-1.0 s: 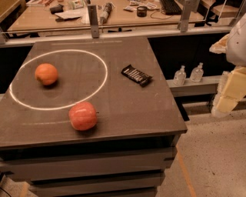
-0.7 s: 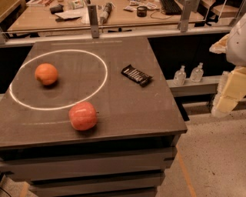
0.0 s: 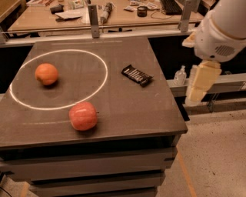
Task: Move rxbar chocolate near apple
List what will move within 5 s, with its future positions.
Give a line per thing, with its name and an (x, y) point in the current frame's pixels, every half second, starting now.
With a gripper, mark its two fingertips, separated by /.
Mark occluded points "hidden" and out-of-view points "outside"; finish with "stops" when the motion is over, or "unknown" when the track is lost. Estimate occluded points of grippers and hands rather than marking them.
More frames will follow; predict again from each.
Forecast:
black rxbar chocolate bar: (137, 76) (137, 76) (137, 76) (137, 76) (137, 76) (135, 76) (132, 77) (129, 79) (127, 77) (127, 68) (125, 70)
robot gripper: (190, 104)/(183, 45) (169, 102)/(167, 51) (147, 100)/(151, 57) (133, 99)/(141, 63) (133, 100)/(142, 68) (135, 92)/(140, 73) (136, 85)/(137, 78) (136, 84)/(136, 80) (137, 80)/(136, 76) (138, 73)/(136, 68) (137, 75)/(135, 69)

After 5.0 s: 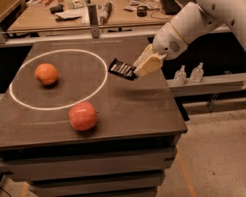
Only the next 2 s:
black rxbar chocolate bar: (125, 70) (118, 83) (110, 100) (108, 104) (107, 105)
robot gripper: (137, 75)/(135, 69) (131, 86)/(129, 81) (123, 102)/(120, 96) (120, 106)/(118, 99) (119, 106)/(117, 99)

